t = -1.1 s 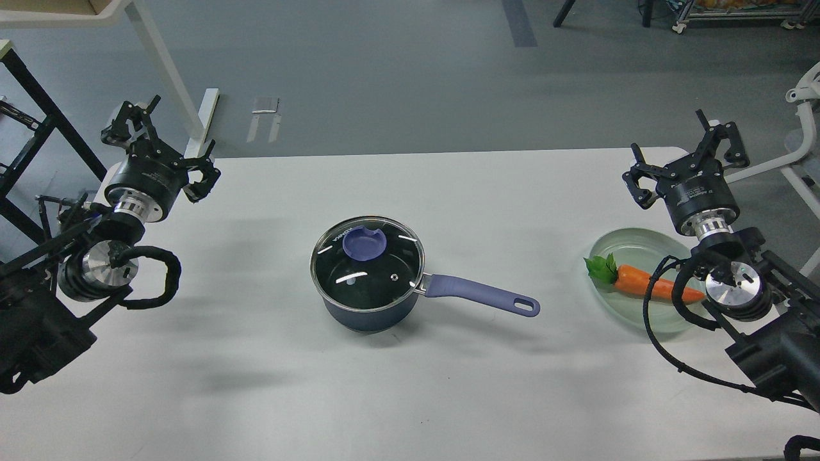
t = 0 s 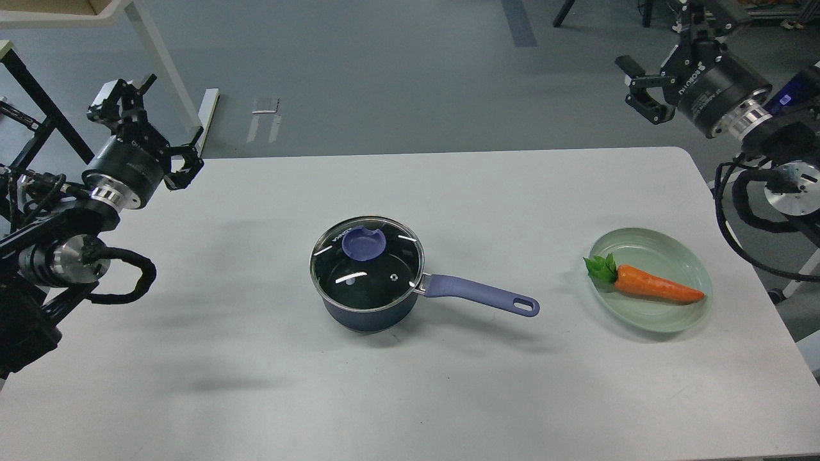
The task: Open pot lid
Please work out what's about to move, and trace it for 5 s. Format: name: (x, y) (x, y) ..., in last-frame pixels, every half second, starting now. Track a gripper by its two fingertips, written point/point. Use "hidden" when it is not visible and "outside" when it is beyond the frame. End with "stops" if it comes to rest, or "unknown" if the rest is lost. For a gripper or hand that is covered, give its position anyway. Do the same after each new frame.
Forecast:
glass lid with blue knob: (368, 262) (368, 262) (368, 262) (368, 262) (368, 262) (368, 260) (369, 256) (371, 252) (370, 252) (376, 254) (305, 254)
robot's left gripper: (144, 82)/(189, 128) (150, 78)/(195, 126) (156, 70)/(203, 119) (155, 65)/(202, 114) (159, 56)/(205, 107) (302, 37)/(297, 80) (370, 192)/(337, 162) (380, 245)/(351, 209) (381, 240)/(358, 213) (377, 251)/(365, 235) (364, 220)/(353, 207)
robot's right gripper: outside/(631, 54) (493, 139)/(522, 157) (468, 301)/(490, 262) (459, 320)/(470, 291) (470, 312)/(474, 300) (470, 304)/(474, 293) (471, 298)/(475, 287) stops

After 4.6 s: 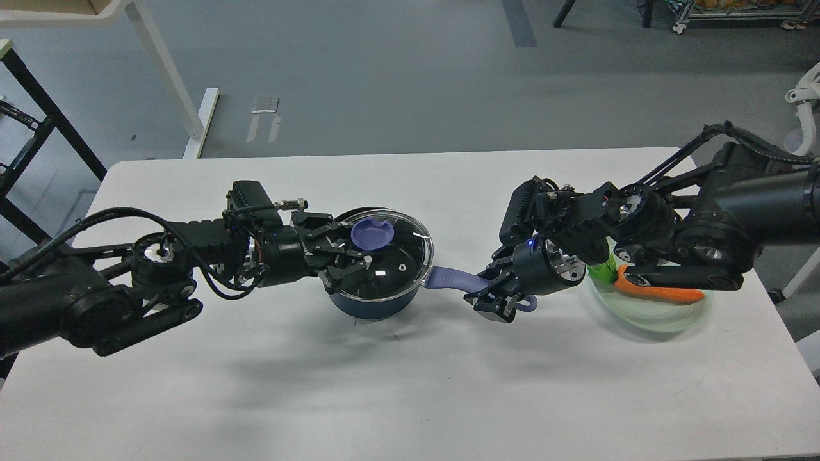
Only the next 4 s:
glass lid with blue knob: (378, 255) (297, 254) (216, 254) (177, 285) stops
robot's left gripper: (378, 251)/(367, 236) (358, 216)/(347, 203) (222, 233)/(209, 221) (175, 281)/(160, 270) (176, 277)/(135, 255) (141, 161)/(98, 168) (113, 40)/(126, 93) (155, 26)/(191, 79) (164, 70)/(208, 114)
robot's right gripper: (469, 299)/(473, 288) (471, 296)/(475, 285) (472, 293)/(476, 281) (471, 292)/(476, 281) (469, 300)/(480, 272) (454, 258)/(478, 217) outside/(568, 10) outside/(657, 42) (681, 49)/(628, 94)

